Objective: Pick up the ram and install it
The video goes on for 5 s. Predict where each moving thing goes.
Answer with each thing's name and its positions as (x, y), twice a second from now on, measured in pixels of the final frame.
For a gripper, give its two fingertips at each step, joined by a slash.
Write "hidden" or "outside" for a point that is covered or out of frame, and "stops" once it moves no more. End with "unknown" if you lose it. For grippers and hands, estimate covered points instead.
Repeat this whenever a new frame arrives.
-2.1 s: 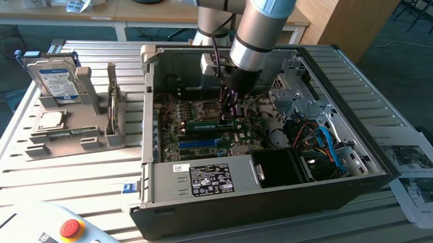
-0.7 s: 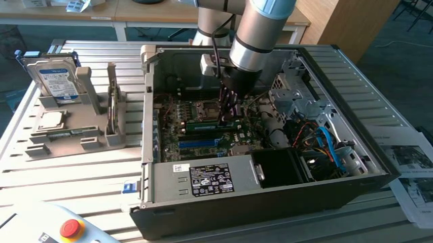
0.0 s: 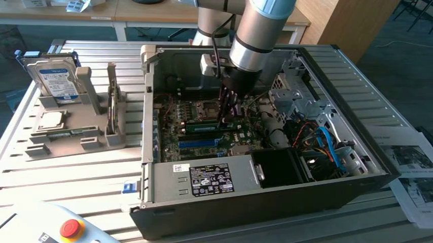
gripper: (220, 121)/(221, 127) (221, 117)/(223, 124) (222, 117)/(224, 124) (223, 117)/(224, 124) (223, 117)/(225, 124) (224, 117)/(225, 124) (224, 117)/(226, 123) (225, 114)/(226, 121) (225, 110)/(227, 116) (226, 105)/(228, 112) (228, 101)/(229, 107)

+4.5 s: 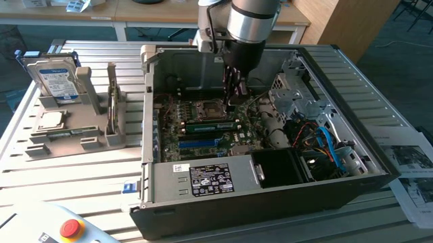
gripper: (226, 105)/(228, 112) (228, 101)/(229, 107) (228, 96)/(230, 103) (229, 93)/(231, 99) (229, 92)/(231, 98) stops

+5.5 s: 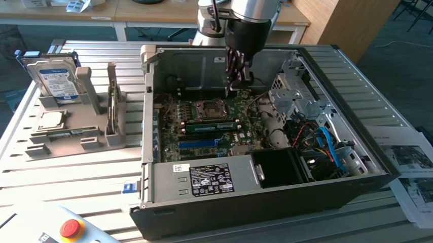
gripper: (230, 97)/(230, 97) (229, 100)/(229, 100) (228, 102)/(228, 102) (228, 102)/(228, 102) (229, 102)/(229, 102) (232, 102)/(232, 102) (234, 102)/(234, 102) (236, 102)/(236, 102) stops

